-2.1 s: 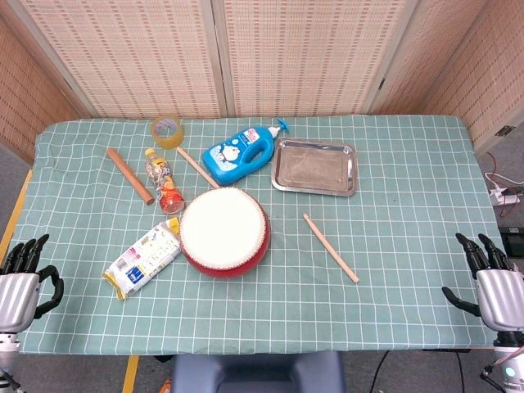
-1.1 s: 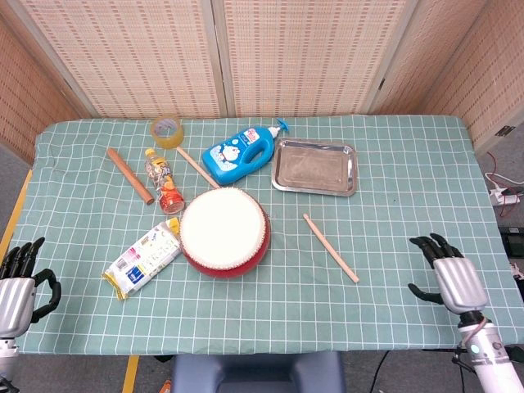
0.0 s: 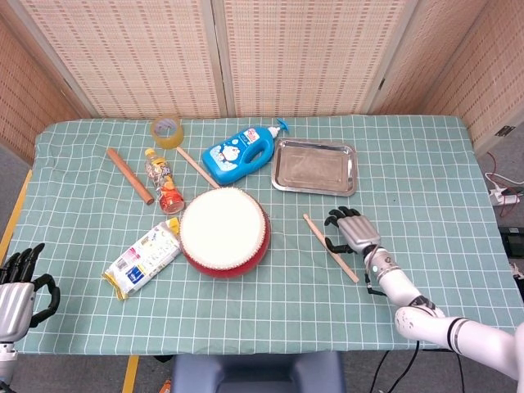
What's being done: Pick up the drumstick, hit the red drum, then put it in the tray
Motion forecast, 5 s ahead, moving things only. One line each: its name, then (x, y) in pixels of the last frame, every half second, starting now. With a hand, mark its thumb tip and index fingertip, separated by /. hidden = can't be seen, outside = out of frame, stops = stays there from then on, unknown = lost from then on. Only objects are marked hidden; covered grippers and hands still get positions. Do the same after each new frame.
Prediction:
light wooden drumstick: (331, 248) (328, 249) (316, 255) (314, 258) (314, 259) (314, 260) (314, 260) (314, 251) (326, 231) (336, 224) (334, 228)
right robot hand: (326, 238)/(325, 223) (317, 246)/(316, 232) (299, 262)/(296, 248) (309, 264)/(313, 244) (314, 266)/(317, 248) (307, 265)/(304, 250) (300, 261)/(297, 252) (300, 254)/(299, 246) (322, 228)/(320, 211) (337, 219)/(330, 203) (337, 223)/(326, 209)

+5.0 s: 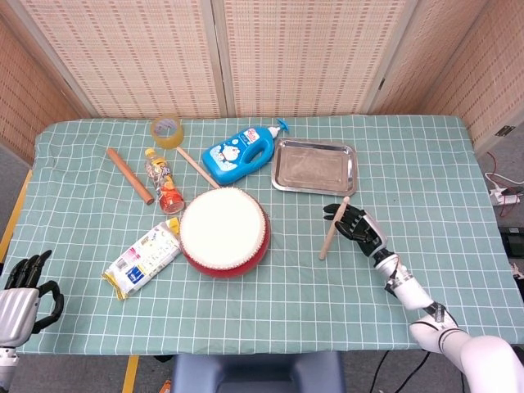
light wooden drumstick: (334, 228) (340, 225) (332, 229) (334, 233) (336, 236) (340, 238) (340, 236) (324, 227) (276, 204) (266, 199) (268, 189)
right robot hand: (337, 223)/(326, 209) (337, 230)/(323, 218) (326, 243)/(316, 230) (320, 253)/(319, 245) (318, 255)/(324, 249) (316, 253)/(328, 249) (320, 242)/(330, 245) (308, 228)/(315, 230) (278, 208)/(278, 202) (264, 206)/(260, 201) (270, 195)/(266, 189)

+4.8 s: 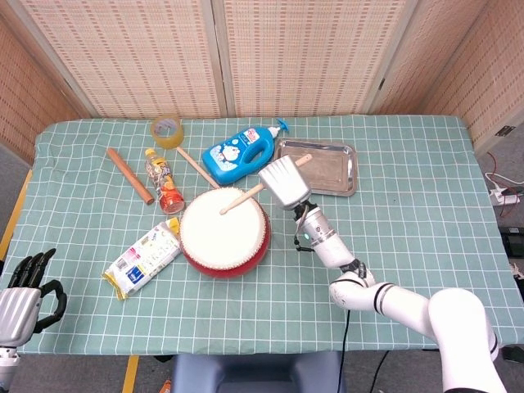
light wooden drumstick: (266, 184) (272, 196) (270, 196) (264, 185) (268, 195) (270, 201) (302, 176) (320, 176) (321, 178) (324, 176) (311, 183)
left robot hand: (41, 288)/(55, 250) (43, 287)/(57, 249) (43, 287)/(57, 249) (43, 287)/(57, 249) (43, 287)/(57, 249) (43, 287)/(57, 249) (43, 287)/(58, 248) (39, 289)/(52, 250) (34, 291)/(46, 252) stops
right robot hand: (269, 190)/(266, 184) (270, 201)/(267, 196) (269, 201)/(266, 196) (269, 191)/(265, 185) (269, 201)/(265, 195) (270, 207)/(267, 201) (302, 180)/(301, 171) (319, 180)/(320, 170) (319, 182)/(322, 171) (315, 181)/(318, 160) (309, 192)/(313, 147)

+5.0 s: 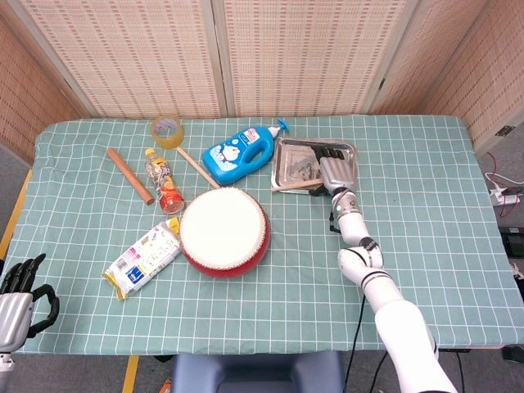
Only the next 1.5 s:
light wooden drumstick: (311, 183) (302, 159) stops
left robot hand: (33, 292)/(45, 255) (33, 291)/(45, 252) (39, 281)/(52, 241) (43, 275)/(56, 234)
right robot hand: (309, 192)/(313, 147) (315, 182)/(315, 137) (378, 221)/(380, 177) (415, 244)/(418, 201)

